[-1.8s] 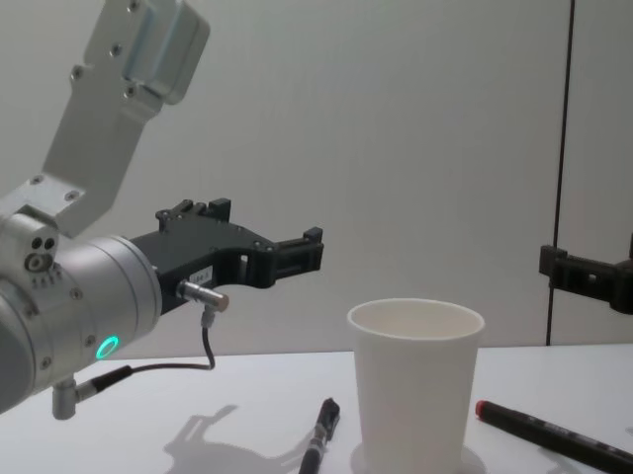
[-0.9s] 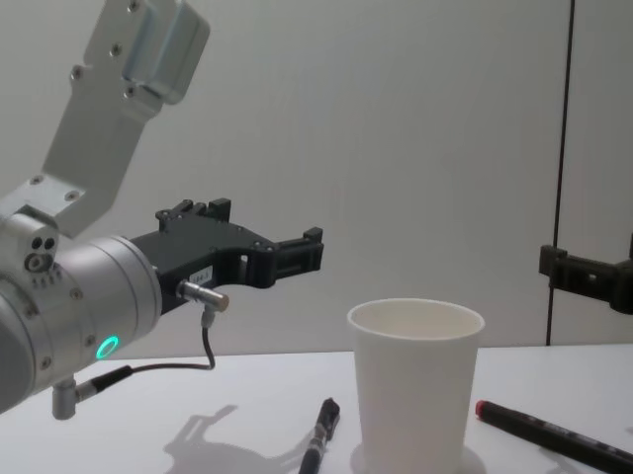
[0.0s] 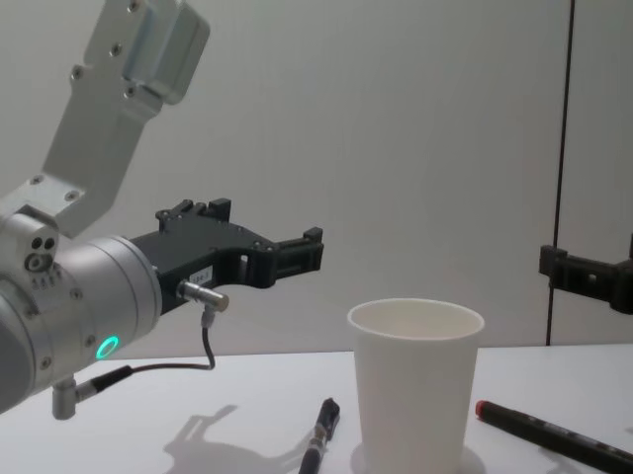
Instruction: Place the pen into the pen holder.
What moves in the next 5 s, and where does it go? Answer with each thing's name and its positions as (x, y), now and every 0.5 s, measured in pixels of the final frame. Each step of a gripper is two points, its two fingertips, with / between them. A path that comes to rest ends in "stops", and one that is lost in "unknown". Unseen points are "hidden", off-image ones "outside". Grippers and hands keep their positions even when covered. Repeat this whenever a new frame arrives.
right gripper: (546, 260)/(631, 245) (546, 260)/(631, 245) (546, 260)/(631, 245) (546, 262)/(631, 247) (547, 278)/(630, 262) (538, 317)/(611, 293) (504, 345)/(568, 317) (480, 379)/(543, 350) (465, 409)/(528, 378) (462, 420)/(525, 389) (460, 428)/(523, 396)

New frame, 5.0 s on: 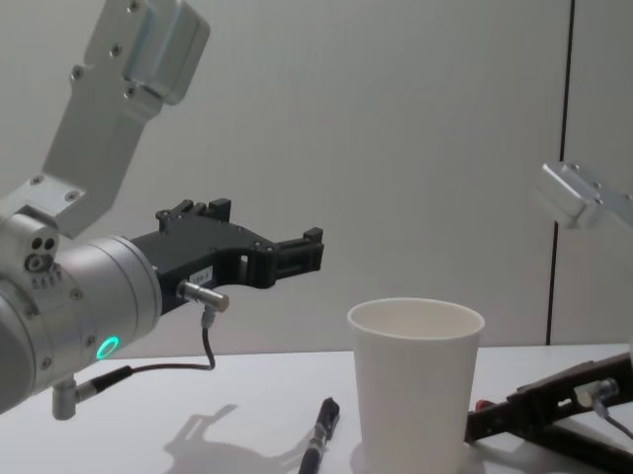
black marker with red ends: (563, 441) (563, 443) (561, 445) (560, 445) (559, 406) (557, 356) (543, 294) (526, 229) (468, 177) (394, 143) (374, 154)
right gripper: (460, 428)/(523, 396) (469, 424)/(512, 402) (483, 419)/(502, 408) (487, 418)/(500, 409) (485, 375)/(500, 366) (483, 321)/(499, 313) (470, 253)/(488, 244) (454, 181)/(474, 172) (399, 120)/(421, 111) (329, 77)/(351, 68) (306, 83)/(328, 74)

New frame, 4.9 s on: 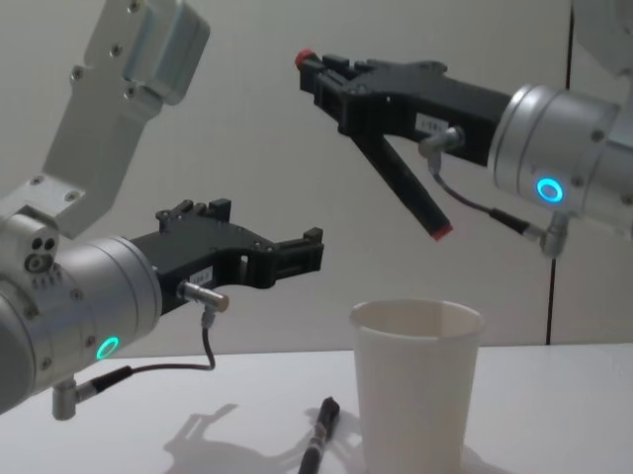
black marker with red ends: (374, 146) (374, 187) (374, 227) (393, 270) (407, 294) (392, 330) (394, 345) (395, 352) stops
white paper cup: (415, 387) (415, 387) (415, 387) (419, 387) (437, 385) (421, 386) (416, 385) stops
left gripper: (223, 209)/(315, 239) (223, 209)/(315, 239) (223, 209)/(315, 239) (223, 209)/(315, 239) (223, 209)/(315, 239) (223, 209)/(315, 239) (222, 209)/(314, 238) (222, 209)/(314, 238) (223, 210)/(314, 240) (219, 232)/(311, 262) (200, 323)/(296, 355)
right gripper: (306, 75)/(328, 66) (305, 117)/(327, 108) (305, 159)/(326, 149) (323, 205)/(345, 196) (336, 231)/(357, 221) (339, 242)/(365, 230) (329, 245)/(385, 221) (387, 157)/(459, 138) (470, 39)/(547, 33) outside outside

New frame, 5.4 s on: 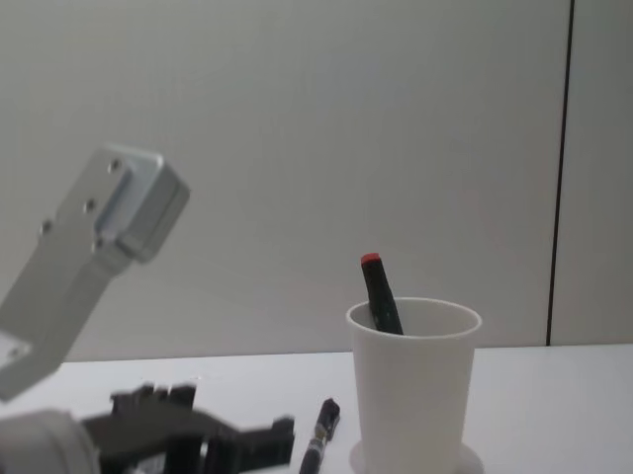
left gripper: (185, 396)/(285, 430) (191, 391)/(294, 421) (198, 387)/(303, 413) (206, 387)/(313, 411) (223, 404)/(331, 429) (240, 422)/(349, 447) (247, 436)/(356, 459) (254, 450)/(363, 472) stops

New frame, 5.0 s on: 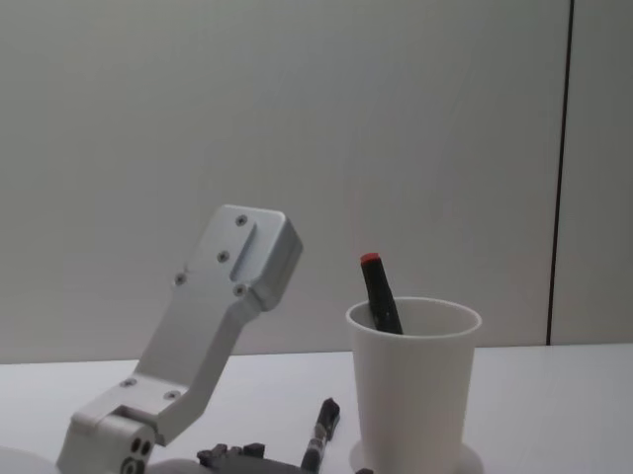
black and silver pen: (318, 446) (318, 446) (320, 447) (329, 450) (329, 450) (305, 422) (243, 350) (187, 271) (165, 154) (189, 51) hidden
left gripper: (255, 454)/(365, 472) (268, 456)/(351, 472) (287, 461)/(328, 471) (295, 463)/(316, 472) (295, 463)/(316, 472) (271, 435)/(293, 443) (211, 363)/(233, 372) (156, 285)/(179, 293) (133, 176)/(156, 182) (165, 73)/(189, 79) (224, 21)/(248, 22)

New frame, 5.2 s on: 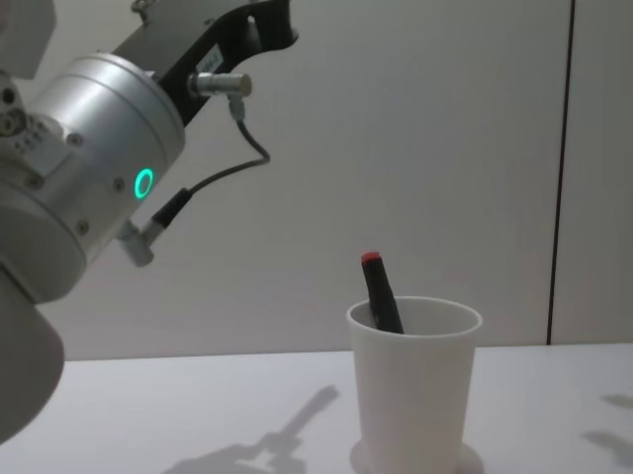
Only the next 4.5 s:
left gripper: (247, 0)/(271, 0) (262, 0)/(285, 0) (266, 0)/(290, 0) stops

